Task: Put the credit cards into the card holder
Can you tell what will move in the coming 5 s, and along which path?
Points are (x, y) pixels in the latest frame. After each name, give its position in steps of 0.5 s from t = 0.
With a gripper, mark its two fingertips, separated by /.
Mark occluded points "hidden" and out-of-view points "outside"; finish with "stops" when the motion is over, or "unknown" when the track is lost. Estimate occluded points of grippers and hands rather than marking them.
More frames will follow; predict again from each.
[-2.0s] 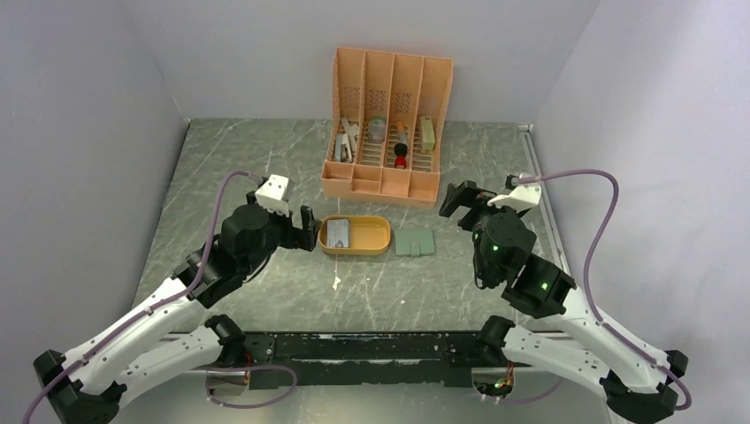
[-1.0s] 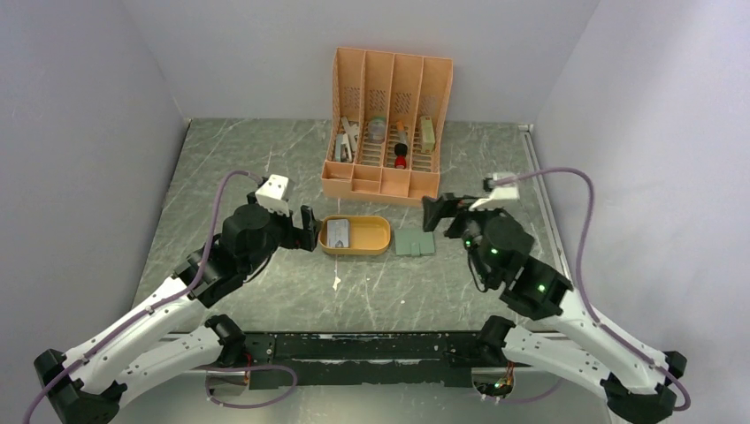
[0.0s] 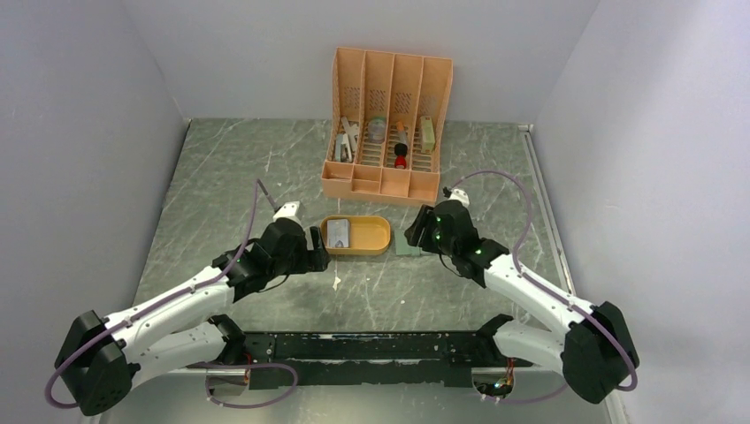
green card holder: (414, 241) (414, 241) (413, 241) (414, 245) (406, 266) (383, 290) (364, 292) (363, 291) (361, 291) (358, 289) (354, 287)
robot's left gripper: (302, 259)/(329, 257) (303, 259)/(329, 257) (300, 259)/(326, 257) (298, 259)/(324, 257) (295, 263)/(322, 261) (303, 269)/(328, 270) (307, 272)/(331, 274) (311, 278)/(336, 281) (319, 284)/(341, 288) (323, 292)/(345, 297) (328, 297)/(348, 301)
robot's right gripper: (407, 232)/(424, 236) (420, 232)/(438, 239) (422, 239)/(434, 243) (432, 247)/(432, 248) (426, 263)/(427, 263) (402, 289)/(402, 289) (371, 281)/(390, 272) (374, 294)/(393, 295) (369, 293)/(384, 296) (365, 288)/(378, 286) (363, 286)/(377, 280)

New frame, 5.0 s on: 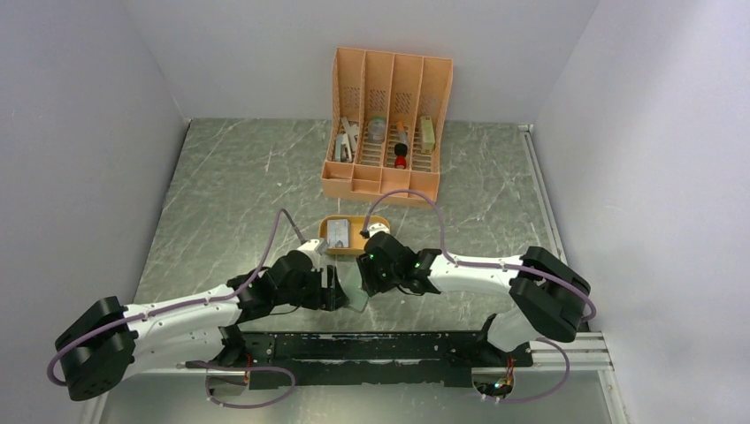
robot's left gripper: (328, 297)/(348, 300) (331, 295)/(350, 297) (345, 305)/(355, 307) (336, 302)/(354, 306) (332, 281)/(358, 286) (330, 289)/(355, 293) (338, 298)/(357, 298) (340, 299)/(351, 297) (345, 288)/(353, 286) (351, 286)/(352, 285) (351, 284)/(351, 284)
robot's right gripper: (363, 287)/(378, 280) (368, 287)/(384, 285) (368, 280)/(382, 279) (376, 274)/(392, 271) (374, 261)/(400, 257) (365, 278)/(389, 271) (362, 292)/(380, 287) (357, 291)/(372, 286) (358, 289)/(373, 284) stops

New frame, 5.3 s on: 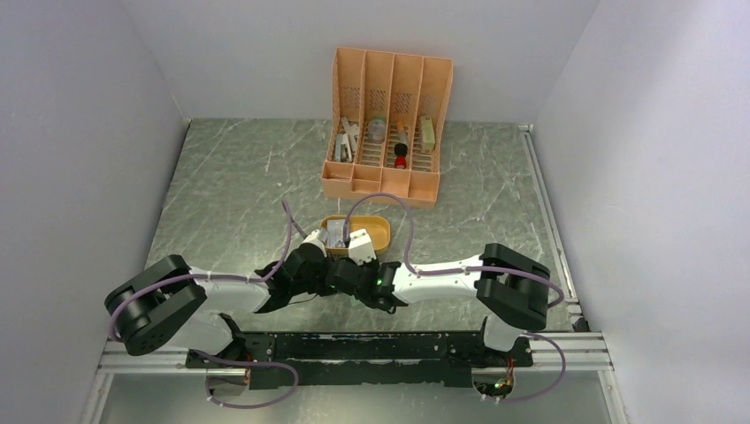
robot's left gripper: (353, 284)/(353, 284) (353, 284)/(354, 284) (355, 284)/(355, 284) (358, 285)/(358, 285) (360, 285)/(360, 285) (360, 285)/(360, 285) (360, 285)/(360, 285) (360, 286)/(360, 286) (349, 296)/(370, 298) stops
robot's right gripper: (361, 281)/(371, 277) (366, 278)/(368, 277) (370, 280)/(371, 280) (379, 280)/(380, 280) (392, 282)/(396, 281) (376, 281)/(399, 279) (385, 276)/(397, 275) (397, 279)/(398, 279) (389, 280)/(390, 280) (380, 280)/(381, 280) (377, 279)/(377, 279)

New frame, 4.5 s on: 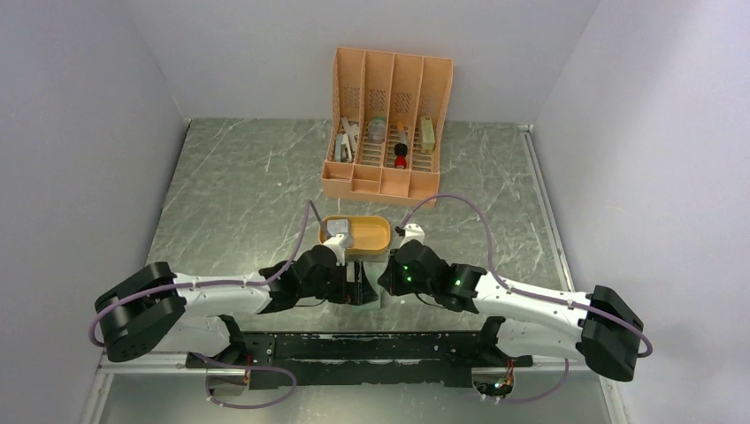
robot's left gripper: (354, 294)/(376, 297) (351, 292)/(374, 295) (353, 289)/(372, 292) (351, 288)/(372, 293) (355, 287)/(371, 292) (353, 287)/(370, 292) (352, 285)/(362, 287) (354, 286)/(355, 286) stops
robot's right gripper: (380, 280)/(381, 280) (377, 279)/(378, 279) (375, 280)/(375, 280) (374, 280)/(374, 280) (371, 278)/(371, 278) (371, 276)/(372, 276) (372, 276)/(373, 276) (374, 276)/(374, 276) (392, 286)/(393, 286) (385, 281)/(407, 280) (367, 279)/(386, 277)

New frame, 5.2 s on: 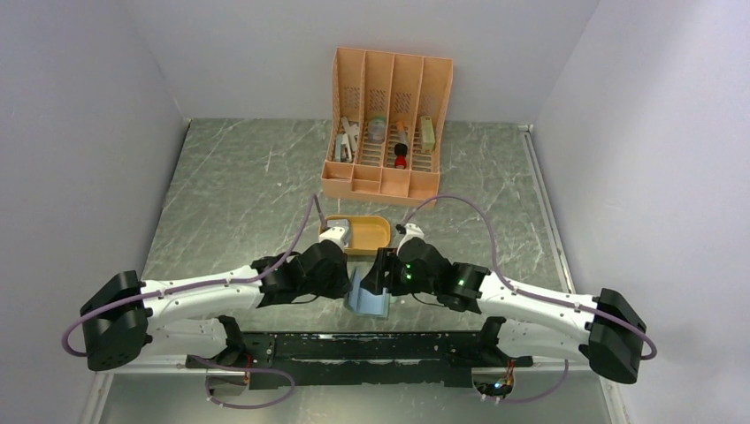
robot's left gripper: (350, 287)/(351, 287) (349, 288)/(349, 288) (343, 292)/(344, 292) (337, 300)/(338, 300) (337, 300)/(337, 300) (336, 299)/(336, 300) (335, 295)/(336, 295) (345, 290)/(345, 290) (356, 291)/(356, 291) (338, 293)/(338, 293) (334, 297)/(334, 297)
robot's right gripper: (361, 283)/(380, 282) (357, 292)/(377, 291) (359, 293)/(374, 292) (356, 296)/(365, 296) (358, 296)/(370, 295) (371, 300)/(372, 300) (379, 296)/(379, 296) stops

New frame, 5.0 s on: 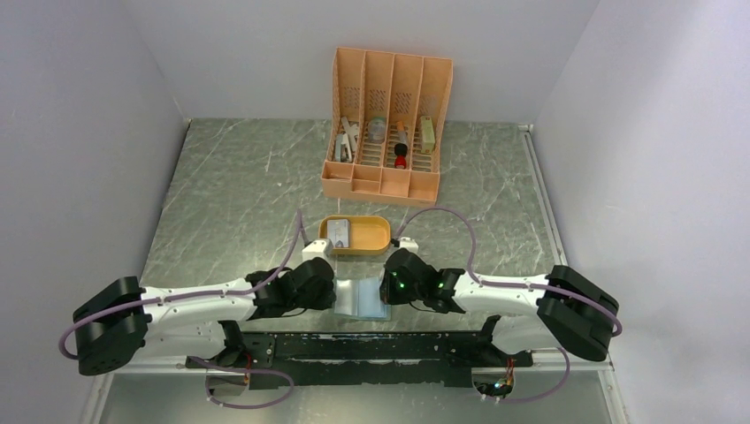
robot's left gripper: (334, 297)/(334, 297) (342, 295)/(342, 295) (332, 295)/(337, 295) (321, 287)/(336, 289) (356, 287)/(363, 289) (345, 301)/(345, 301) stops
robot's right gripper: (378, 294)/(378, 294) (377, 292)/(377, 292) (379, 292)/(379, 292) (381, 288)/(381, 288) (379, 287)/(380, 287) (385, 291)/(387, 290) (384, 288)/(393, 287) (367, 292)/(377, 291) (368, 292)/(390, 291) (368, 287)/(390, 287) (367, 285)/(390, 282)

